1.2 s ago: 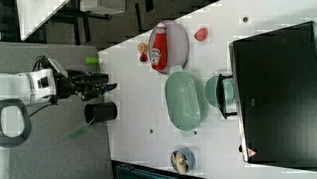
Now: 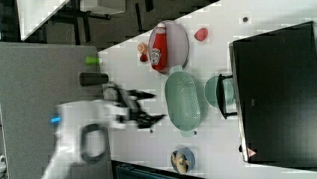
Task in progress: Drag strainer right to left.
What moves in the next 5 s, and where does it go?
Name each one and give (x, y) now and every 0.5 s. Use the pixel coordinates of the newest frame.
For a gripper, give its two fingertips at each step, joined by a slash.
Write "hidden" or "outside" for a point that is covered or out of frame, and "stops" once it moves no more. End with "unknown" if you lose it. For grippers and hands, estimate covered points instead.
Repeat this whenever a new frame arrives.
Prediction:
green oval strainer: (183, 101) (183, 101) (181, 102) (180, 102) (178, 102) (173, 105) (166, 108) (158, 110) (151, 111) (144, 112) (137, 112)
black robot gripper: (156, 95)/(166, 116) (173, 95)/(180, 114) (184, 95)/(188, 115) (182, 95)/(186, 114) (178, 95)/(182, 113) (171, 98)/(174, 116) (163, 101)/(165, 118) (154, 103)/(156, 120) (147, 103)/(149, 120) (140, 104)/(142, 120) (132, 104)/(133, 120)

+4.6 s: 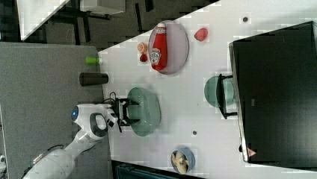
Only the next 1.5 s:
green oval strainer: (144, 112) (136, 112) (129, 112) (129, 112)
black robot gripper: (140, 104)/(141, 120) (131, 104)/(132, 120) (124, 105)/(125, 120) (132, 111)/(133, 127)

